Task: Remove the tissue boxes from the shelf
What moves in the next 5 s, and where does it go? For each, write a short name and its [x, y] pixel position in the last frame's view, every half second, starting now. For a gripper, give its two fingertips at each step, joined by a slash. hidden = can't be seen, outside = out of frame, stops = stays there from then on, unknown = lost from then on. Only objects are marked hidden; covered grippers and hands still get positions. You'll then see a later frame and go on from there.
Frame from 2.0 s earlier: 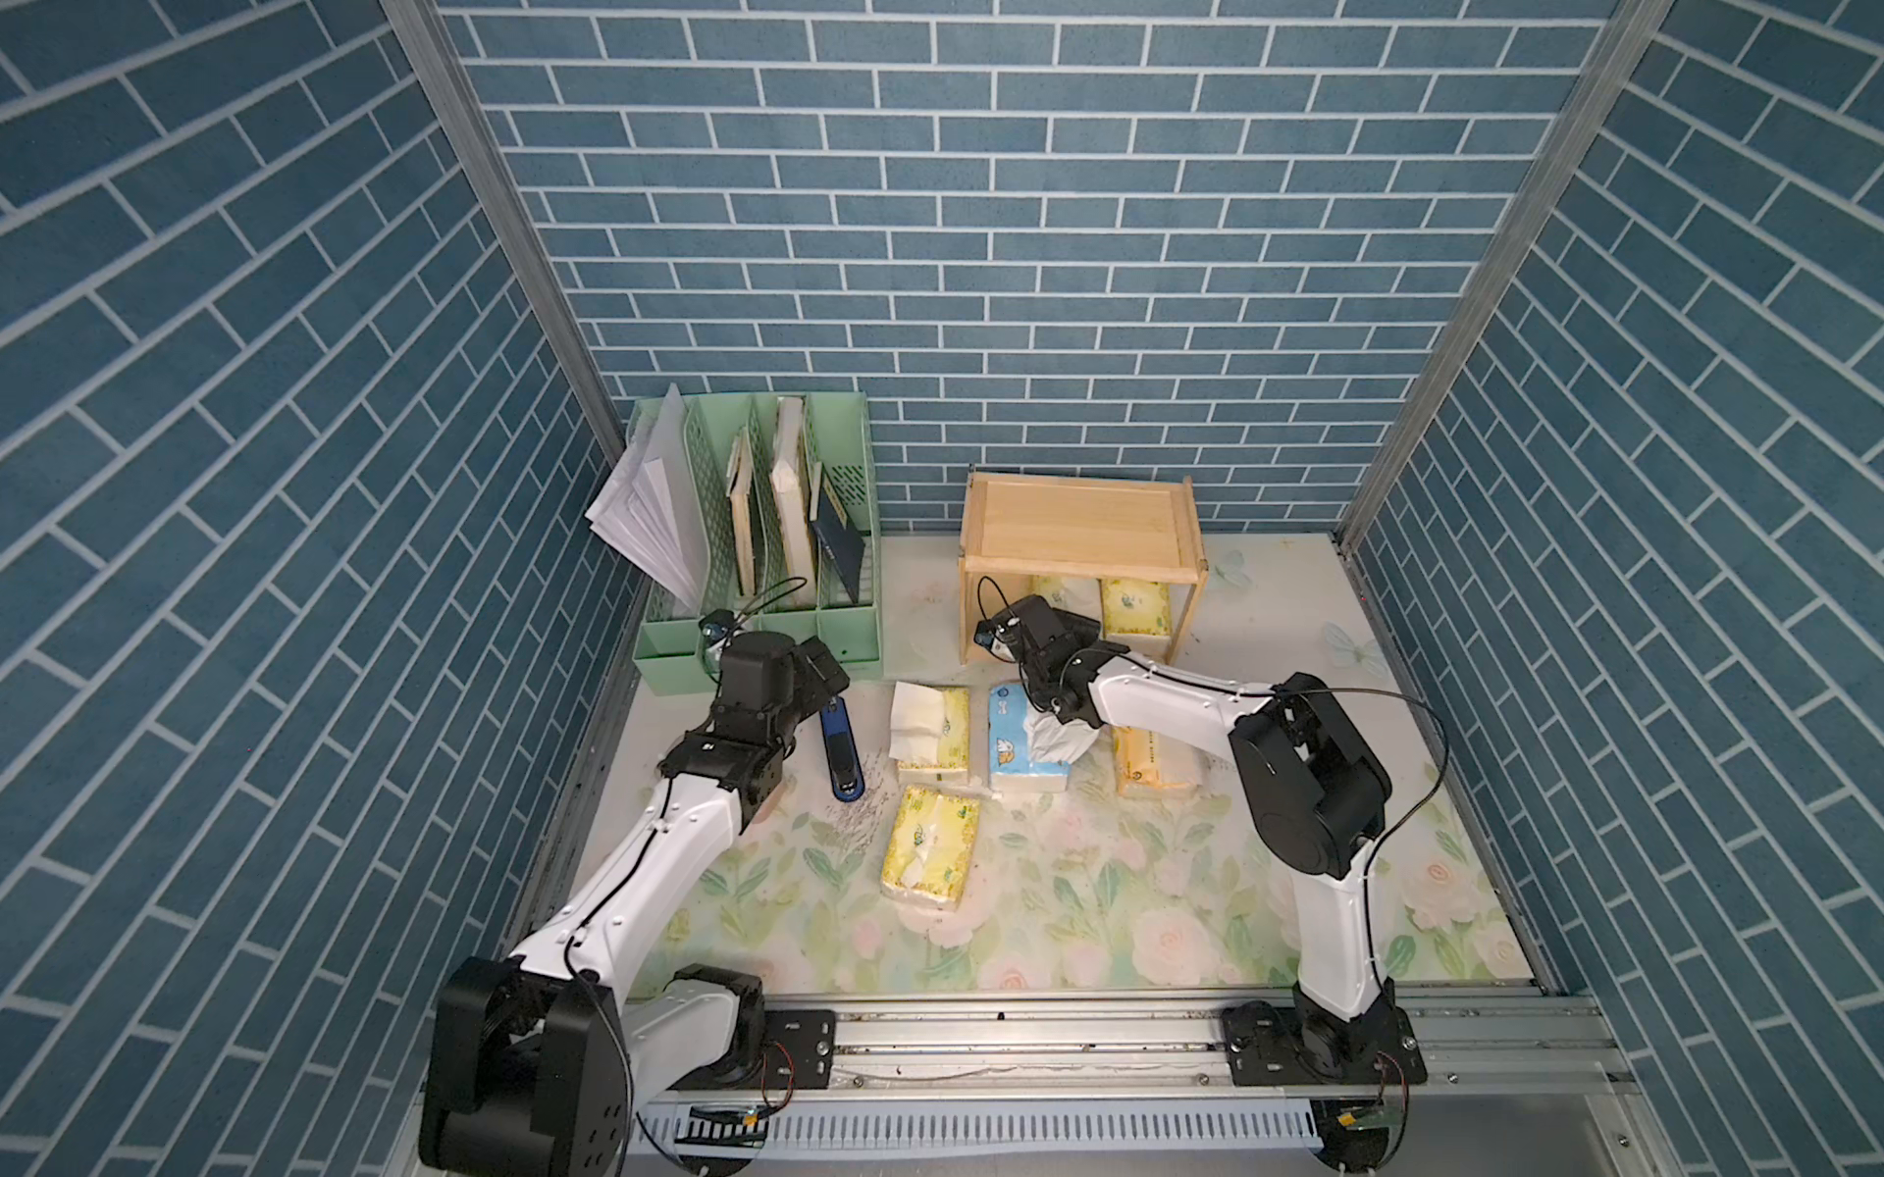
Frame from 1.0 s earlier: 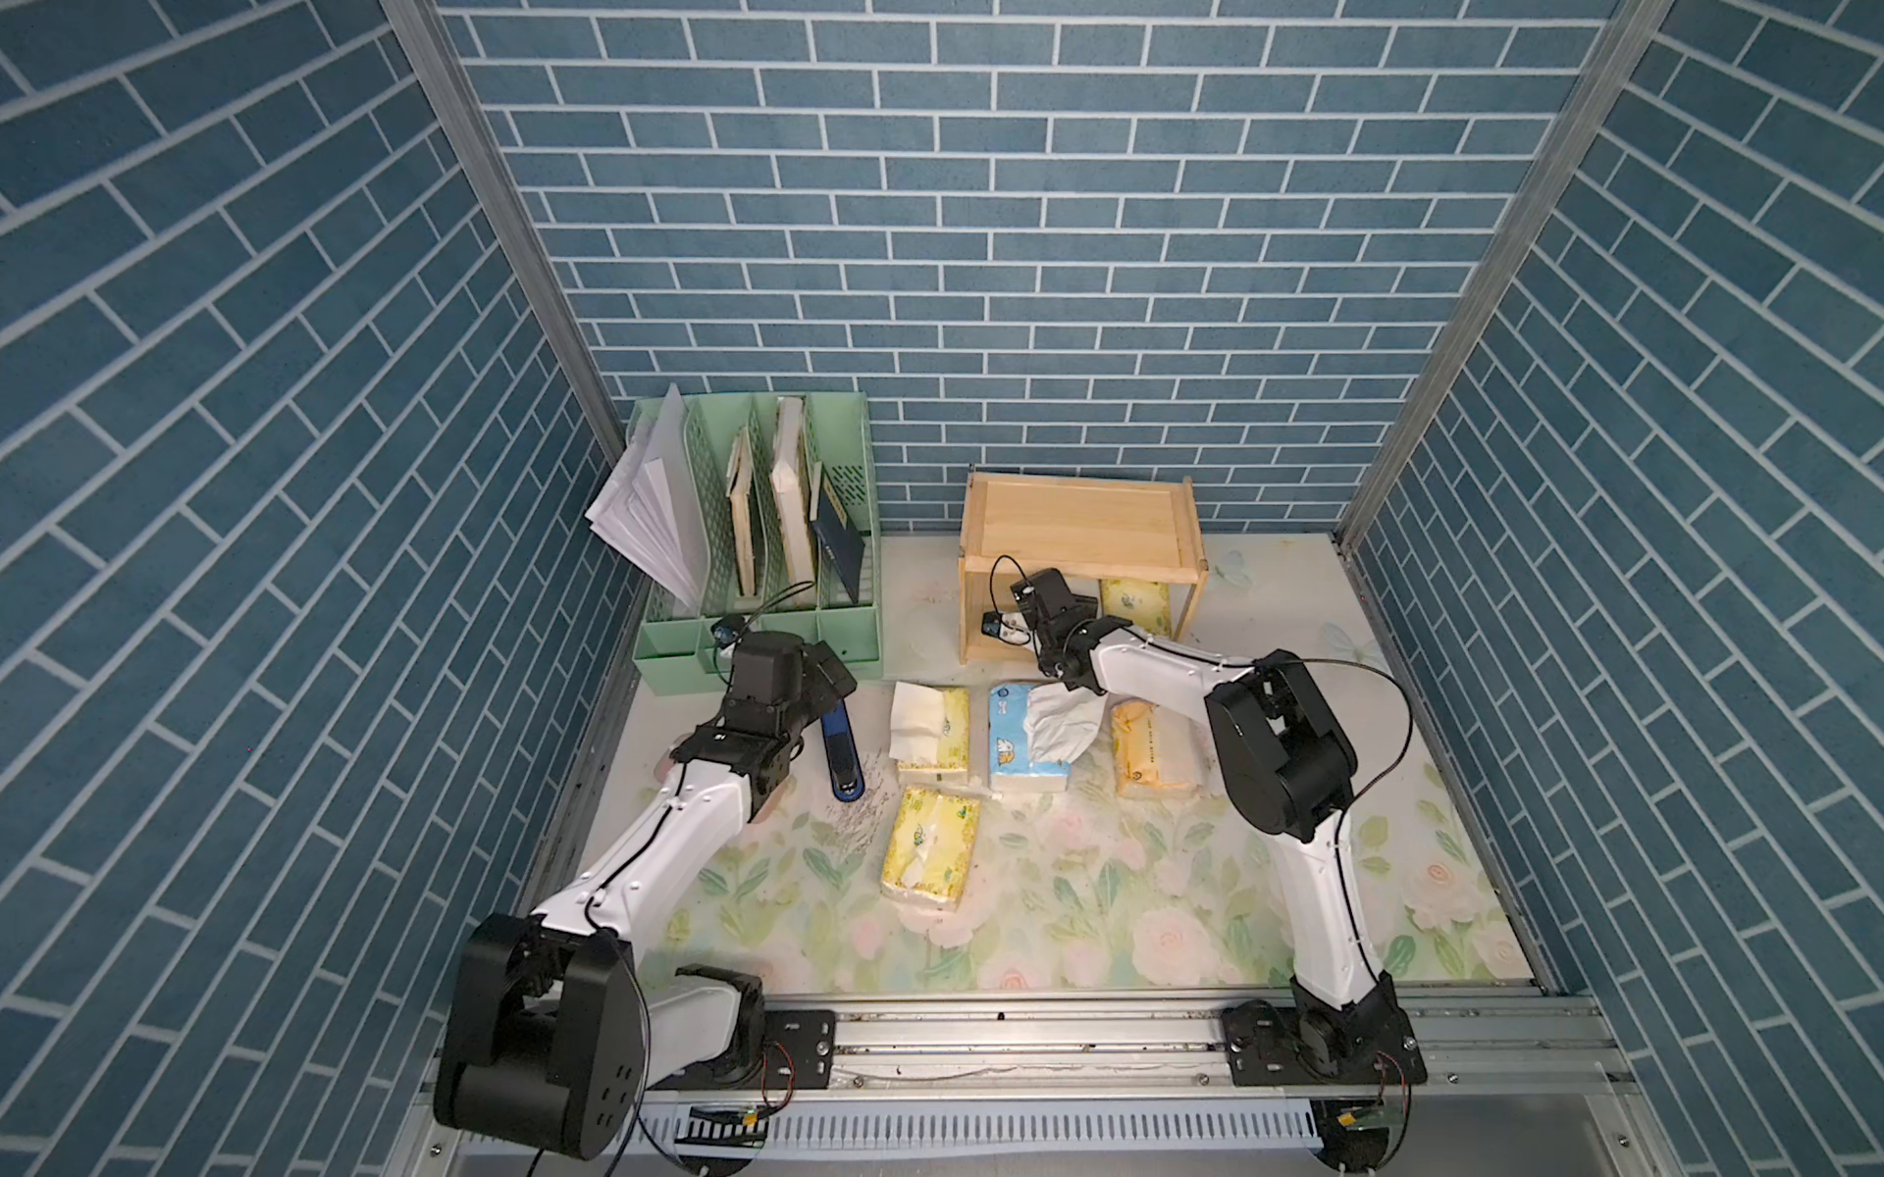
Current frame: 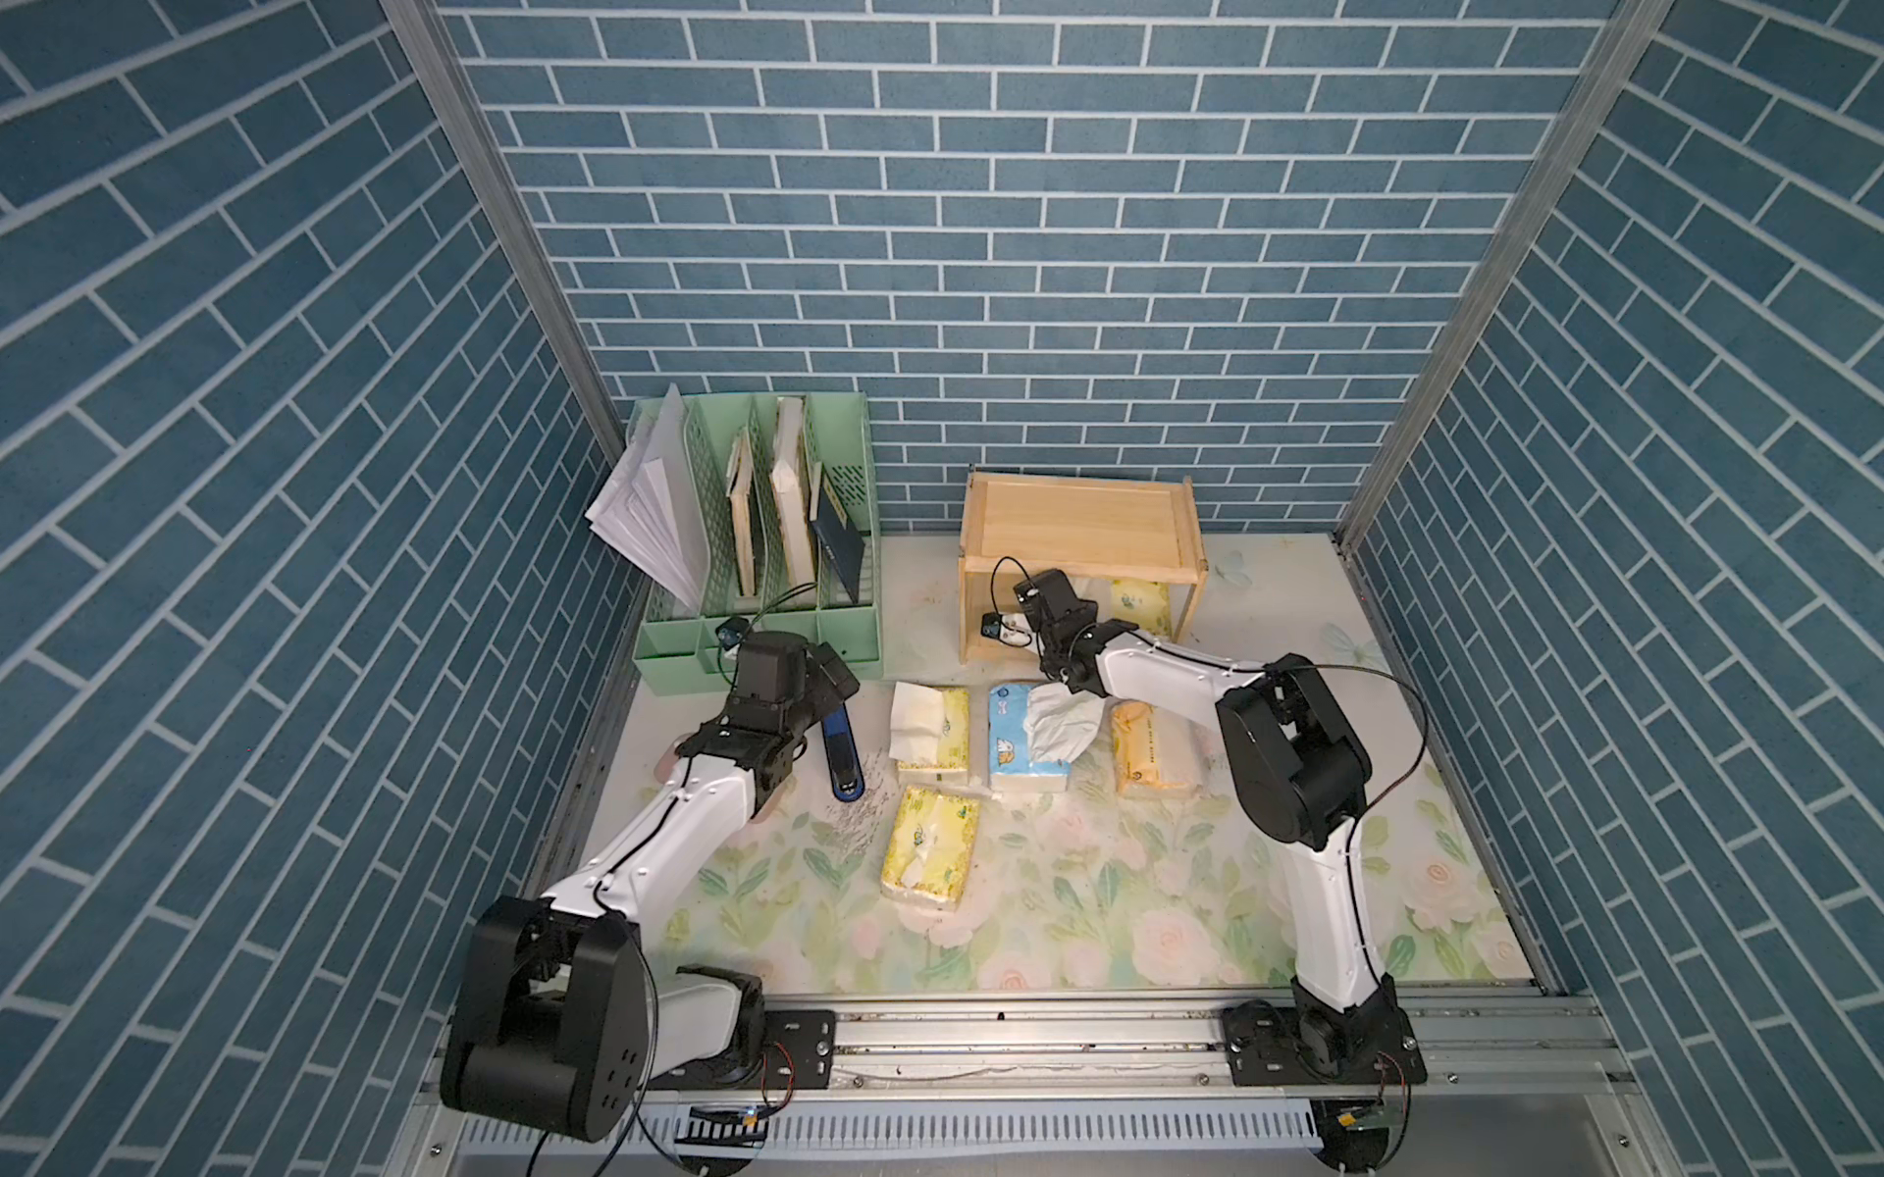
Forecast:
yellow tissue pack with white tissue sticking out: [1066, 609] [1054, 618] [1033, 677] [1030, 786] [1035, 844] [1036, 861] stops
robot's left gripper: [780, 702]/[839, 660] [780, 701]/[839, 660] [775, 692]/[834, 650] [771, 696]/[831, 653] [771, 695]/[830, 653] [771, 698]/[830, 655] [769, 700]/[829, 656] [791, 692]/[850, 654] [900, 713]/[957, 690] [1017, 678]/[1071, 661] [1060, 662]/[1105, 640]
robot's right gripper: [1065, 624]/[1066, 617] [1049, 622]/[1050, 614] [1034, 724]/[1035, 715] [1036, 836]/[1038, 826] [1046, 897]/[1048, 887] [1034, 905]/[1035, 894] [1027, 939]/[1034, 876] [1012, 862]/[1041, 795] [1111, 710]/[1178, 670] [1222, 684]/[1294, 684] [1244, 671]/[1317, 678]

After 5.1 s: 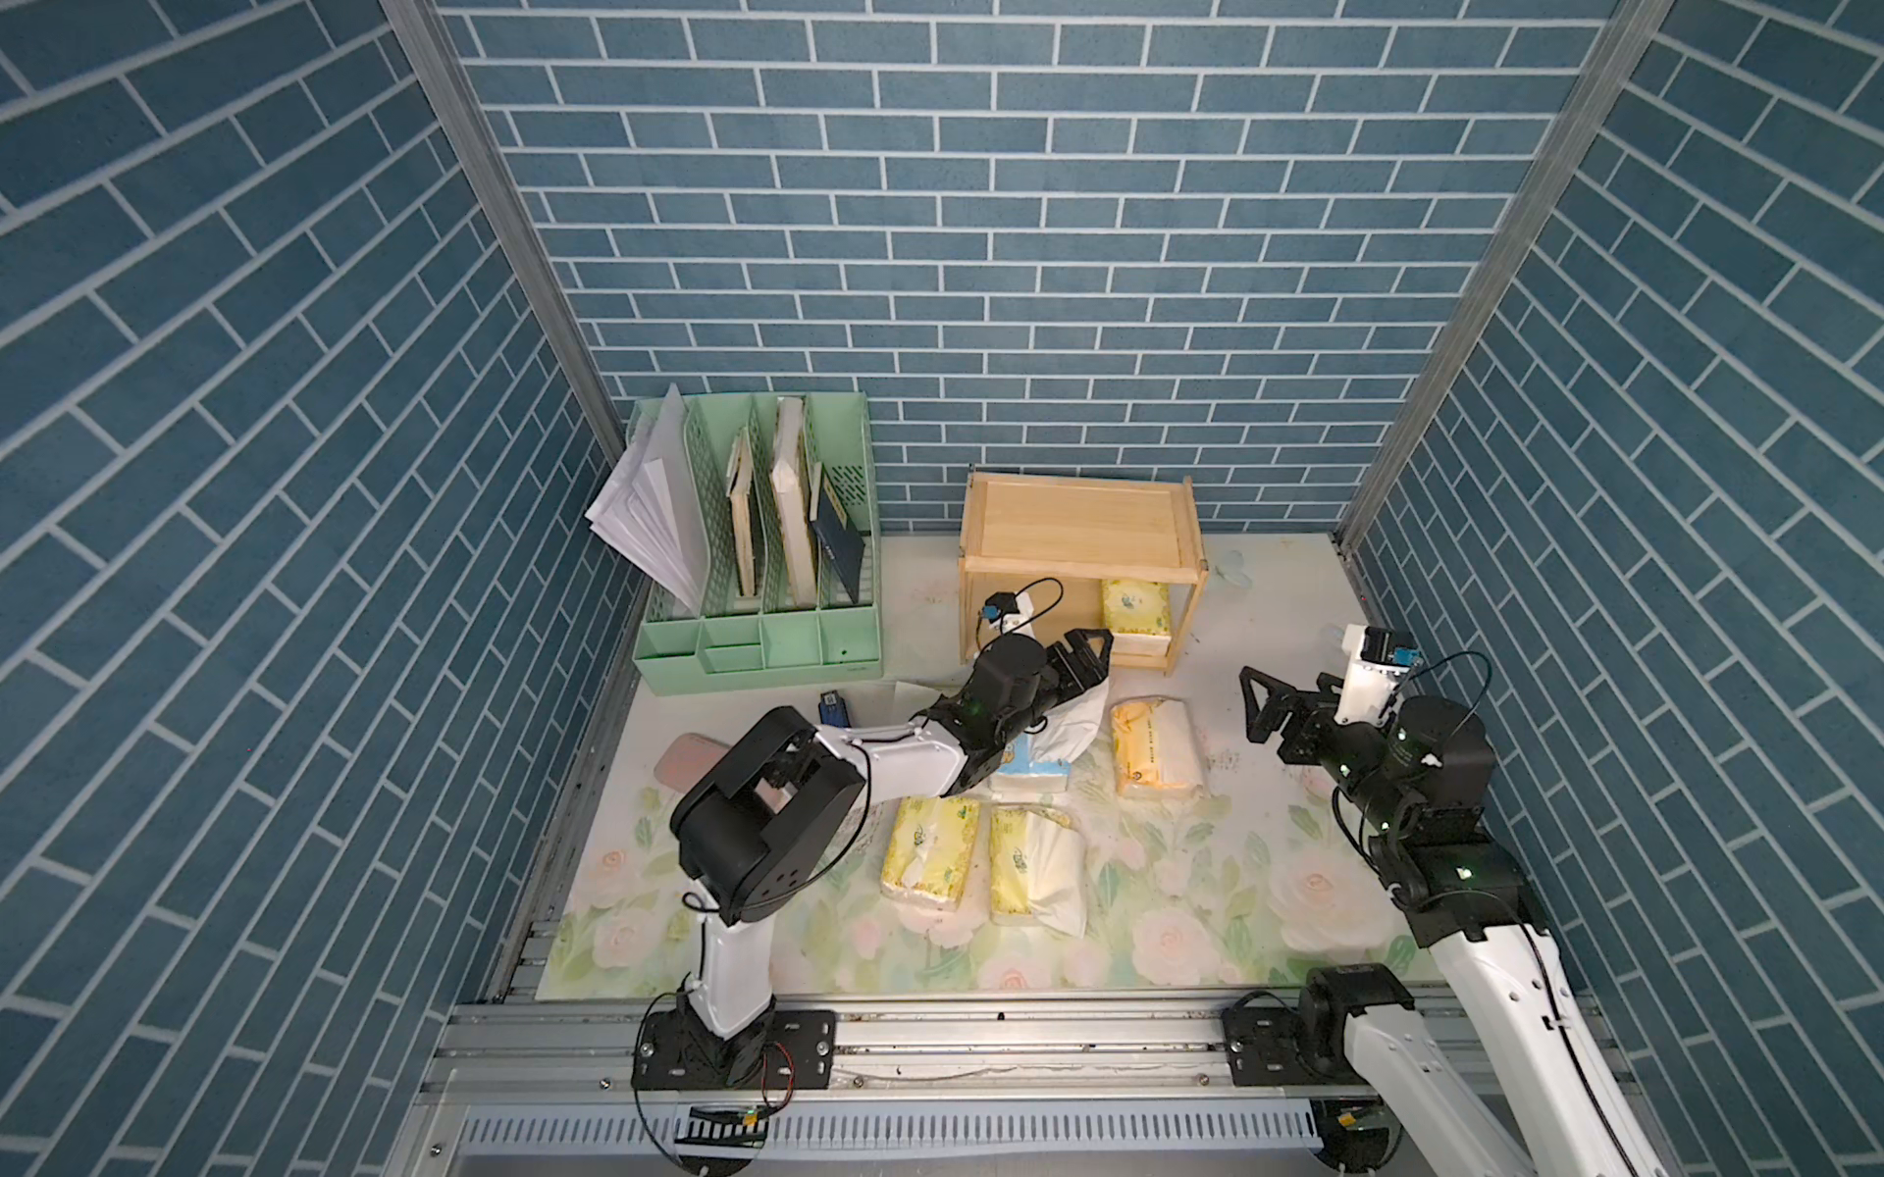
yellow tissue pack: [1136, 612] [1136, 612] [1136, 612] [1137, 612] [1139, 612] [1135, 617] [1129, 626] [1123, 634] [1118, 640] stops
robot's left gripper: [1067, 658]/[1110, 636] [1094, 646]/[1131, 624] [1096, 633]/[1134, 610] [1102, 630]/[1130, 614] [1105, 629]/[1124, 618] [1105, 626]/[1116, 621] [1097, 627]/[1104, 623] [1088, 630]/[1092, 628] [1084, 636]/[1088, 634] stops

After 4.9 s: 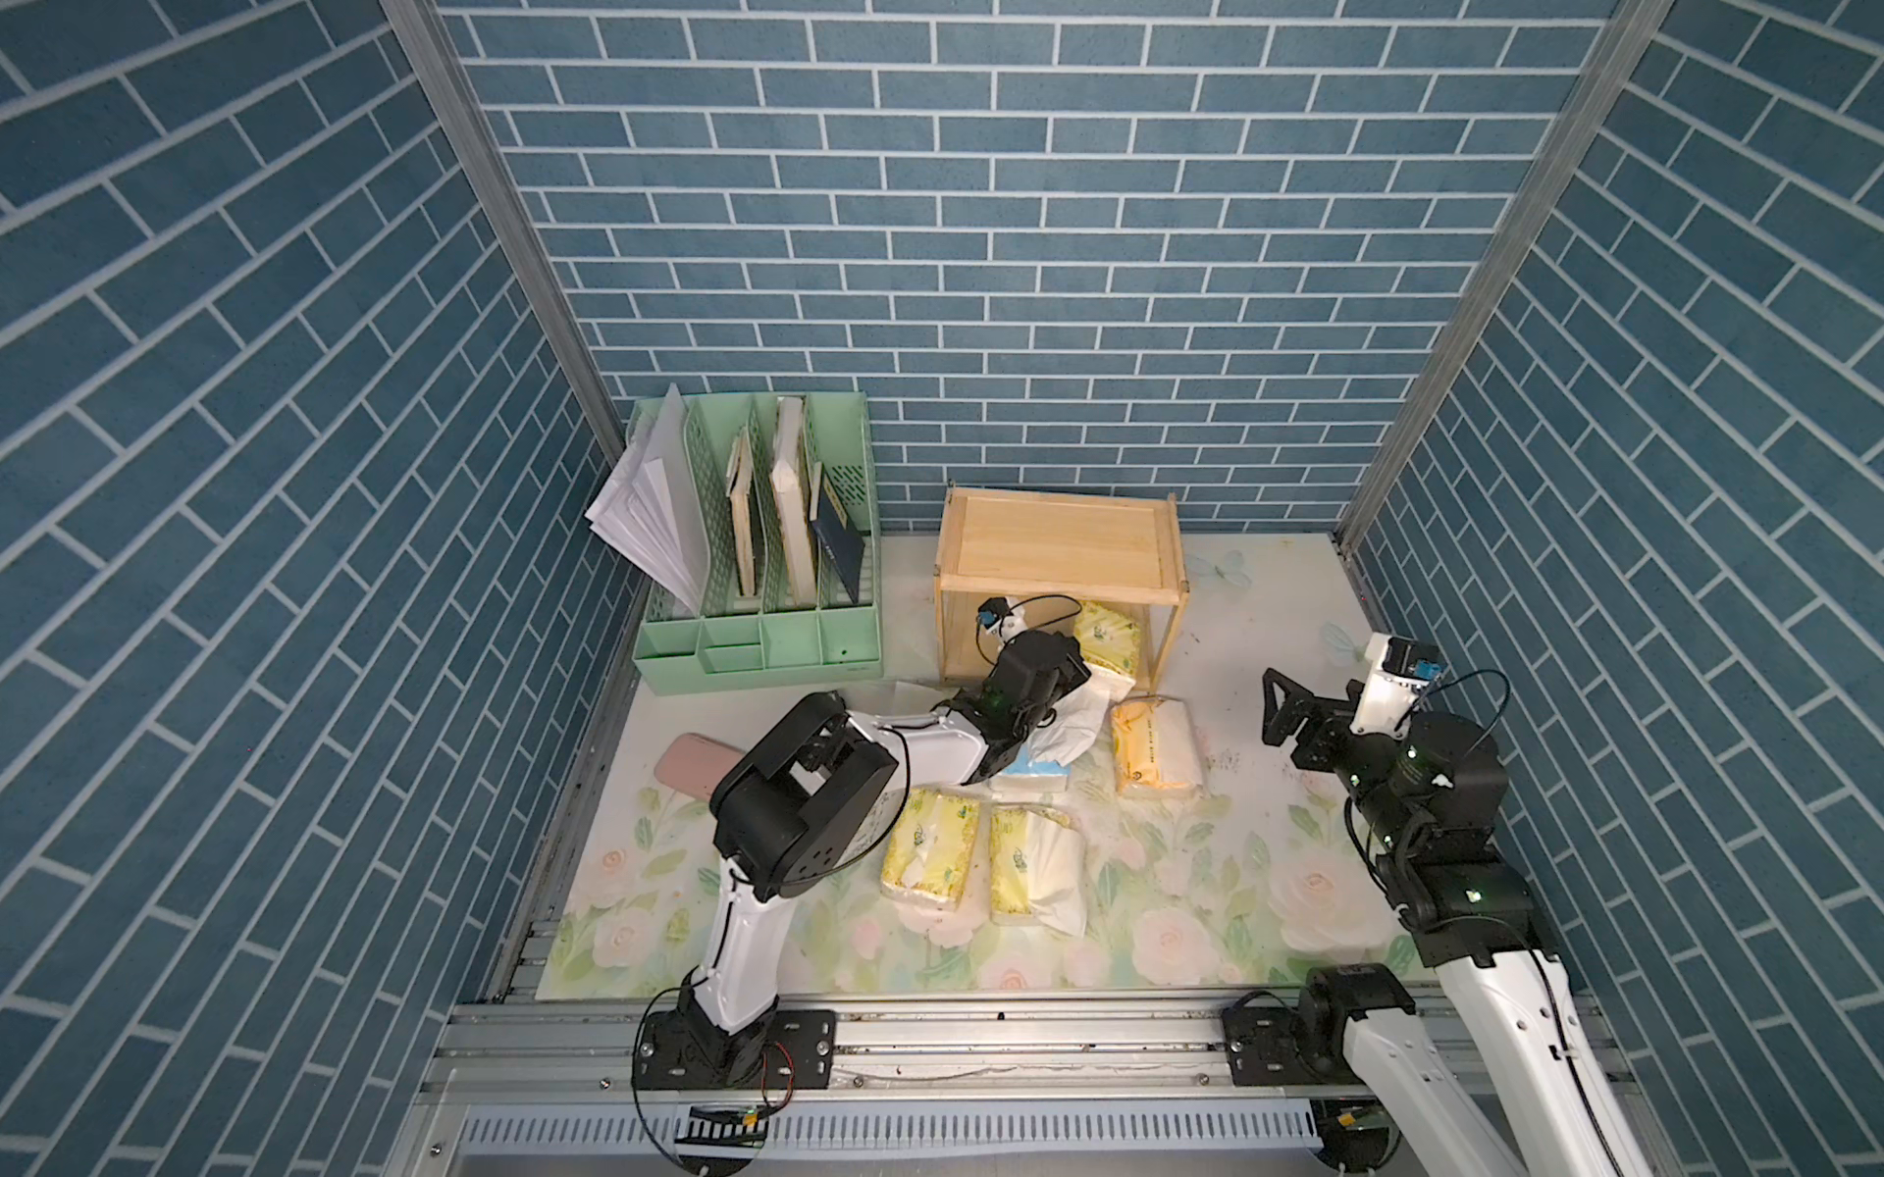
yellow tissue pack: [1107, 647] [1104, 650] [1124, 693] [1133, 800] [1145, 853] [1160, 862] stops
robot's left gripper: [1074, 643]/[1077, 641] [1070, 646]/[1073, 644] [1090, 673]/[1093, 670] [1093, 785]/[1097, 783] [1106, 837]/[1110, 834] [1114, 869]/[1142, 851] [1098, 874]/[1152, 840] [1106, 888]/[1169, 856] [1134, 896]/[1200, 869] [1051, 783]/[1120, 751] [779, 646]/[849, 597]
robot's right gripper: [1268, 673]/[1347, 684] [1267, 673]/[1347, 684] [1268, 662]/[1347, 673] [1283, 636]/[1365, 646] [1287, 637]/[1369, 647] [1288, 639]/[1371, 648] [1289, 643]/[1372, 652] [1289, 647]/[1372, 656] [1288, 647]/[1371, 656] [1287, 633]/[1377, 638] [1276, 668]/[1361, 679]

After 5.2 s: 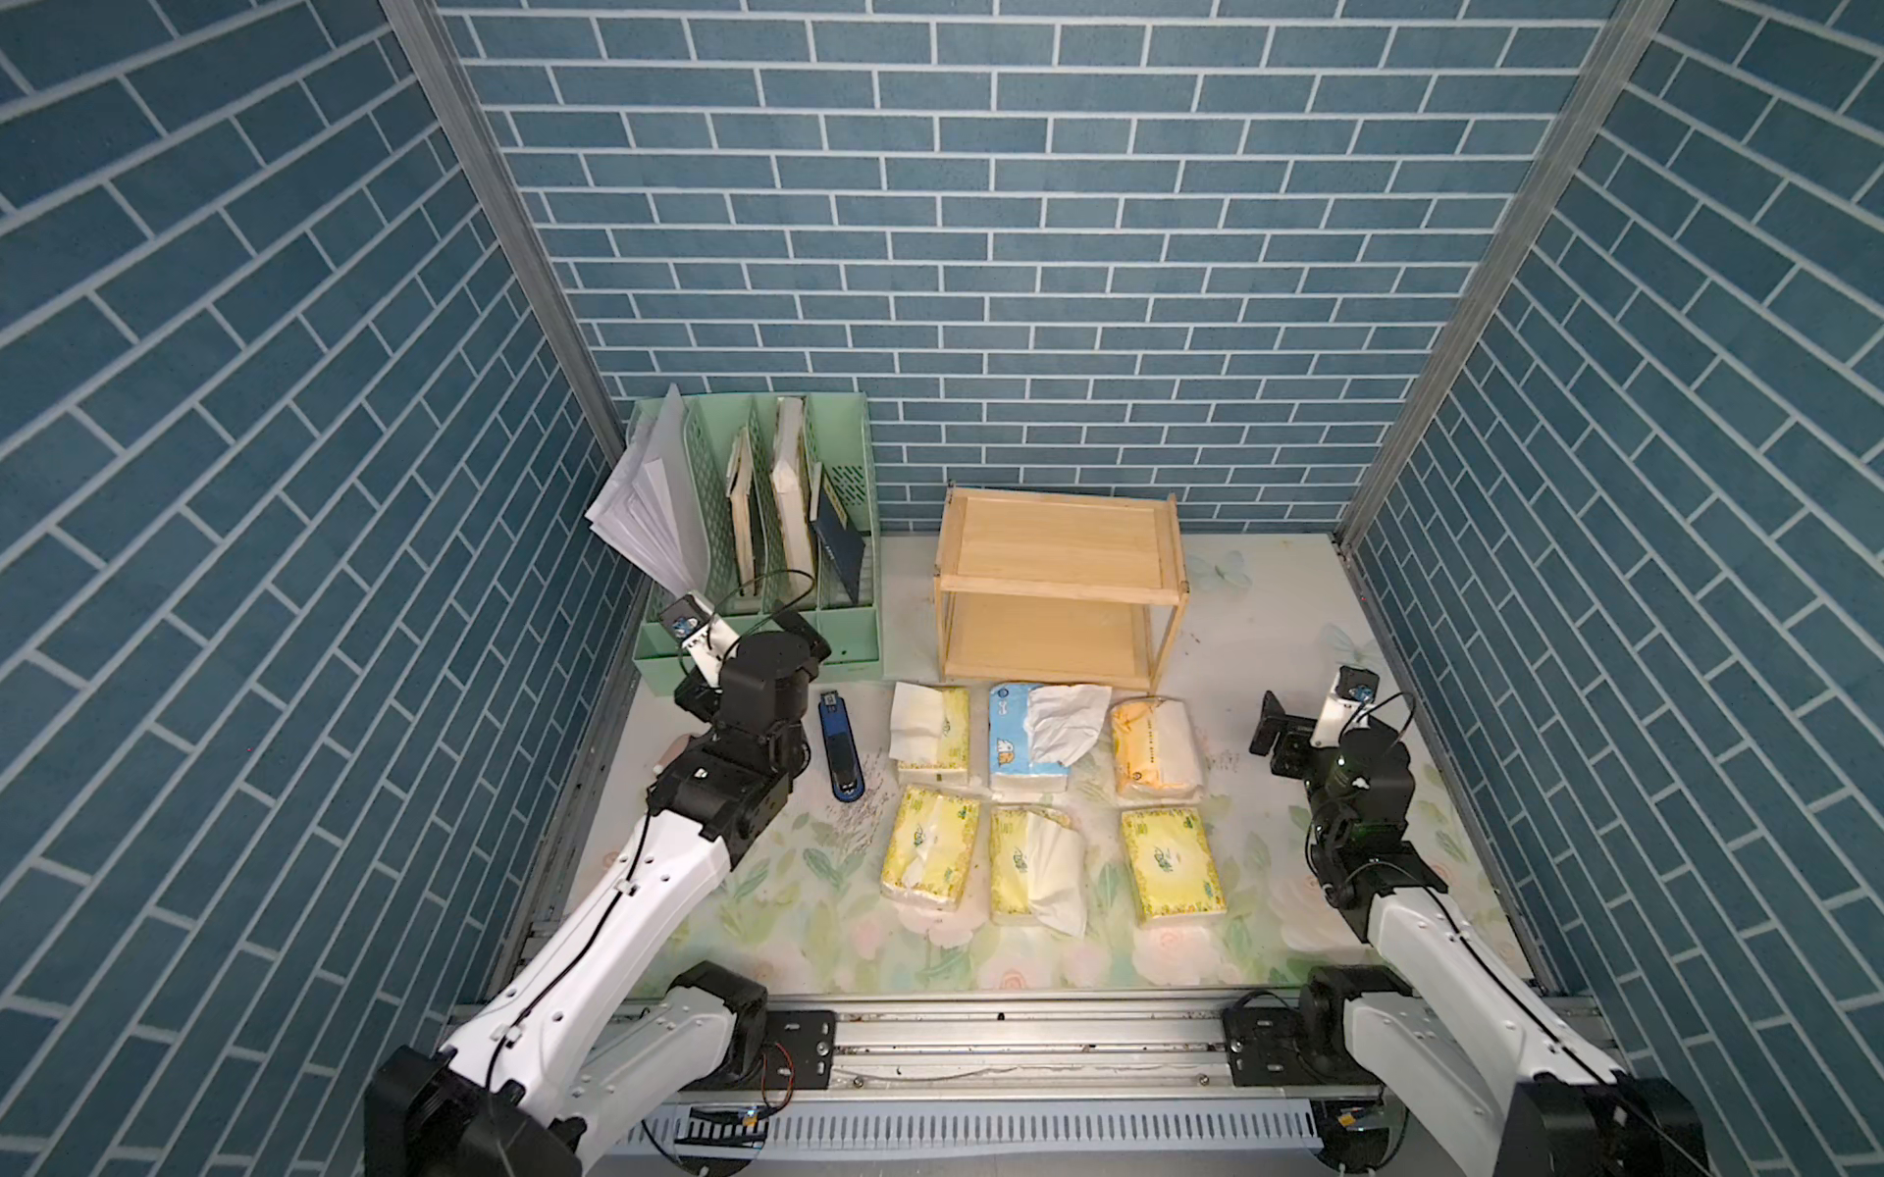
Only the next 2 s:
robot's left gripper: [713, 656]/[784, 605] [685, 673]/[760, 637] [709, 690]/[786, 671] stops
robot's right gripper: [1268, 694]/[1350, 707] [1249, 706]/[1328, 714] [1238, 690]/[1315, 691] stops

